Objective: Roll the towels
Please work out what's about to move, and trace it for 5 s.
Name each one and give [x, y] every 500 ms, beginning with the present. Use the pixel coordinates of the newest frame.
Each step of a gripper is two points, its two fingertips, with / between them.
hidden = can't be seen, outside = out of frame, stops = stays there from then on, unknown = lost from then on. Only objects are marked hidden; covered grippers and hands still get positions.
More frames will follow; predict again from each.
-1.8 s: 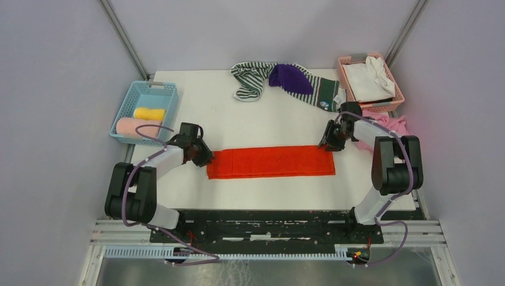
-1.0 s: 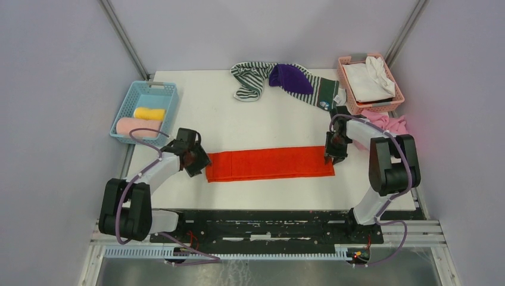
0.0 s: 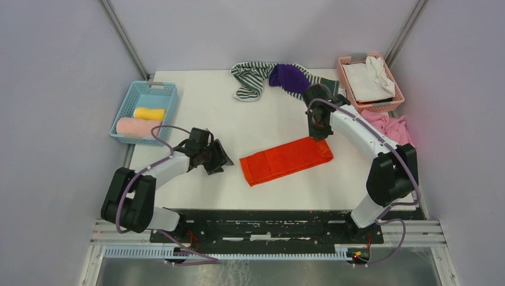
red towel: [286, 160] [282, 161] [277, 163] [273, 164] [269, 164] [266, 161] [260, 158] stops
robot's left gripper: [224, 169]/[233, 163] [240, 170]/[246, 166] [242, 170]/[245, 169] [232, 174]/[238, 170] [236, 163]/[244, 159] [243, 168]/[248, 166] [244, 132]/[257, 130] [235, 152]/[249, 149] [245, 147]/[253, 144] [220, 145]/[236, 138] [216, 171]/[230, 161]
robot's right gripper: [318, 139]/[318, 139] [272, 152]/[272, 152] [250, 164]/[250, 164] [249, 166]/[255, 163] [284, 148]/[291, 147] [289, 163]/[294, 163] [265, 182]/[272, 180] [281, 166]/[287, 164] [263, 180]/[266, 179] [262, 175]/[271, 166] [259, 188]/[263, 179]

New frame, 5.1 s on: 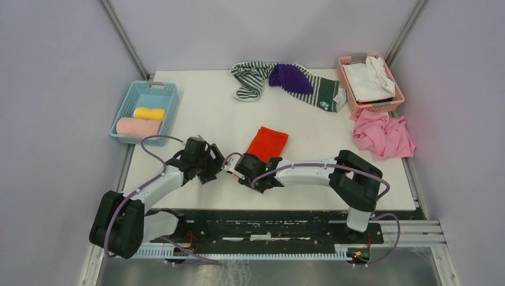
robot's left gripper: [217, 176]/[231, 166] [225, 181]/[237, 170] [234, 176]/[239, 171] [224, 174]/[234, 164] [220, 179]/[231, 170] [230, 169]/[239, 162] [241, 161]/[245, 157] [243, 160]/[247, 157] [243, 160]/[247, 157] [240, 162]/[247, 156] [237, 171]/[245, 161]
robot's right gripper: [258, 186]/[260, 180] [257, 183]/[257, 183] [252, 188]/[252, 188] [252, 183]/[252, 183] [251, 178]/[251, 178] [252, 177]/[252, 177] [254, 175]/[258, 175] [249, 178]/[255, 171] [255, 175]/[260, 168] [257, 172]/[257, 172] [251, 171]/[251, 171]

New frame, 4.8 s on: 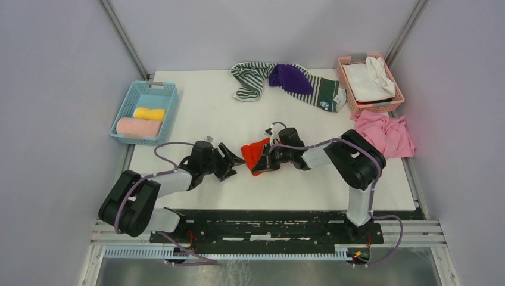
red towel: [261, 156] [258, 156] [254, 157] [251, 157] [250, 157] [249, 157] [245, 160] [249, 161] [251, 161] stops
robot's left gripper: [236, 171]/[245, 161] [243, 164]/[250, 156] [249, 160]/[249, 160] [230, 164]/[230, 164] [229, 169]/[229, 169] [228, 170]/[228, 170] [214, 172]/[225, 159] [215, 177]/[225, 164] [228, 169]/[235, 161] [238, 162]/[238, 162] [232, 162]/[232, 162]
robot's right gripper: [253, 171]/[253, 171] [251, 169]/[251, 169] [256, 175]/[256, 175] [254, 179]/[260, 175] [236, 187]/[242, 177] [241, 180]/[242, 179] [242, 177]/[242, 177] [245, 175]/[245, 175] [248, 177]/[248, 177] [253, 176]/[256, 176] [247, 182]/[255, 174]

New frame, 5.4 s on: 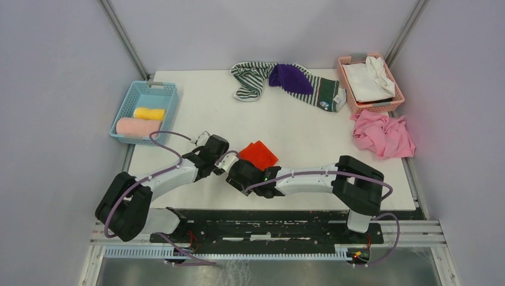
red towel: [253, 160] [252, 160] [250, 158] [252, 157] [252, 156] [252, 158] [250, 158] [245, 161] [240, 163] stops
robot's left gripper: [231, 164]/[231, 164] [228, 164]/[231, 162] [220, 170]/[230, 159] [230, 165]/[238, 153] [237, 159]/[239, 156] [234, 161]/[236, 159] [232, 163]/[234, 161] [226, 164]/[233, 156] [218, 169]/[227, 158] [226, 169]/[232, 162] [230, 165]/[234, 161]
robot's right gripper: [242, 184]/[248, 175] [247, 180]/[247, 180] [248, 176]/[248, 176] [250, 175]/[250, 175] [254, 172]/[256, 172] [245, 179]/[251, 171] [245, 181]/[250, 172] [245, 174]/[245, 174] [240, 175]/[240, 175] stops

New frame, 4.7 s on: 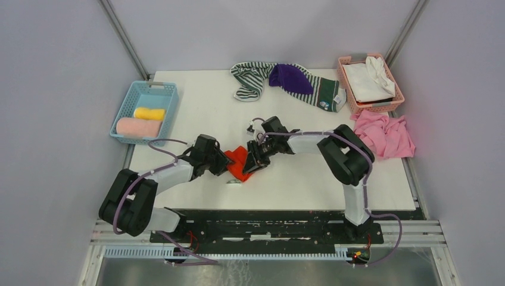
red towel: [239, 163] [240, 162] [241, 160] [241, 157] [238, 158] [236, 162] [238, 161] [238, 159] [236, 158] [234, 157] [232, 153]
robot's left gripper: [229, 167]/[233, 162] [230, 165]/[234, 161] [230, 164]/[234, 160] [231, 162]/[234, 158] [218, 165]/[227, 153] [220, 174]/[229, 163] [229, 165]/[234, 159] [231, 163]/[236, 157] [232, 162]/[237, 156] [230, 161]/[237, 153] [234, 158]/[236, 155]
robot's right gripper: [243, 173]/[246, 173] [236, 179]/[243, 169] [235, 178]/[242, 166] [240, 166]/[240, 166] [240, 168]/[240, 168] [238, 169]/[238, 169] [243, 165]/[247, 165] [239, 174]/[249, 163] [243, 174]/[248, 165] [243, 168]/[243, 168] [240, 171]/[244, 168]

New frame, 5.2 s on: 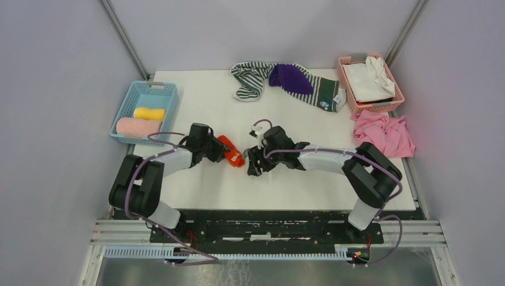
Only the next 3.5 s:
red towel: [230, 151] [183, 95] [169, 99] [157, 103] [155, 108] stops
robot's left gripper: [229, 153]/[231, 149] [187, 101]/[188, 97] [156, 84]/[157, 80] [155, 105]/[155, 100] [155, 114]/[156, 109] [154, 115]/[157, 106] [154, 117]/[158, 103] [146, 122]/[153, 104]
robot's right gripper: [248, 172]/[258, 166] [269, 166]/[286, 156] [275, 170]/[292, 160] [276, 172]/[293, 162] [276, 172]/[293, 162] [276, 172]/[293, 162] [277, 170]/[294, 160] [285, 158]/[304, 149]

